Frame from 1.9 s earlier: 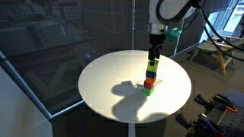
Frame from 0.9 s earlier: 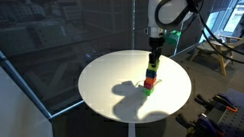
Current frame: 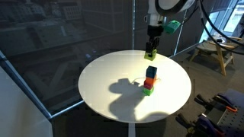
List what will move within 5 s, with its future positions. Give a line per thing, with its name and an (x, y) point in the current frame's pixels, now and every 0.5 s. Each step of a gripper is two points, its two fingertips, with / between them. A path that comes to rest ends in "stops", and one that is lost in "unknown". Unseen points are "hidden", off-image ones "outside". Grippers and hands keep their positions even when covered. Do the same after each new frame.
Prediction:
yellow-green cube: (150, 55) (154, 49) (155, 50) (157, 51) (158, 53) (157, 57) (157, 61) (157, 61) (156, 61) (157, 64) (157, 66)
gripper: (154, 54)/(151, 57) (157, 49)/(153, 51) (160, 48)/(156, 50) (162, 50)/(157, 52) (161, 54)/(157, 56) (160, 58)/(156, 60) (160, 61)/(156, 63) (160, 61)/(156, 63) (160, 62)/(156, 64) (159, 64)/(155, 66) (159, 67)/(155, 69)

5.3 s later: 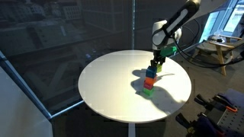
yellow-green cube: (157, 68) (158, 71) (159, 72) (159, 75) stops
gripper: (160, 68)/(156, 70) (161, 70)/(157, 72) (161, 72)/(157, 74) (163, 71)/(156, 74) (163, 70)/(156, 74) (163, 68)/(156, 71) (164, 63)/(156, 67) (162, 60)/(154, 64) (160, 56)/(153, 60) stops

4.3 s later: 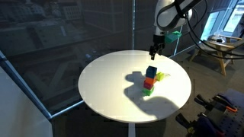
gripper: (160, 55)/(153, 59) (161, 55)/(154, 60) (161, 58)/(154, 63) (161, 60)/(154, 65) (161, 60)/(154, 65) (161, 60)/(153, 65) (159, 60)/(152, 65) (157, 61)/(151, 66) (155, 61)/(149, 67) (155, 62)/(150, 69) (156, 64)/(151, 70)

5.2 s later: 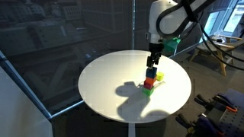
dark blue cube: (151, 72) (151, 72) (151, 72) (151, 72) (151, 71) (152, 68) (154, 65) (156, 62) (156, 61) (156, 63) (157, 64)
gripper: (157, 64)/(151, 71) (157, 66)/(151, 72) (156, 68)/(151, 74) (156, 70)/(152, 75) (155, 70)/(152, 74) (156, 66)/(152, 70) (158, 64)/(153, 67) (161, 61)/(155, 63) (161, 60)/(156, 63) (160, 63)/(155, 65) (161, 64)/(156, 67)

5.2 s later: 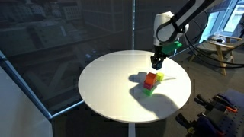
dark blue cube: (157, 65) (157, 65) (158, 65) (158, 64) (158, 64) (159, 65) (159, 67) (159, 68) (160, 69) (160, 70) (161, 71)
gripper: (161, 64)/(156, 67) (161, 65)/(156, 67) (161, 65)/(156, 68) (162, 64)/(157, 66) (163, 64)/(158, 66) (163, 65)/(157, 68) (163, 66)/(158, 69) (164, 67)/(159, 70) (164, 68)/(159, 71) (165, 69)/(159, 71) (166, 67)/(158, 71)

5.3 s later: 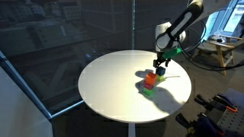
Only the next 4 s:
gripper: (166, 67)/(158, 70) (166, 63)/(157, 67) (162, 61)/(154, 65) (161, 60)/(153, 63) (164, 57)/(155, 61) (169, 56)/(160, 60) (170, 54)/(162, 58) (169, 55)/(161, 59) (168, 55)/(160, 59)

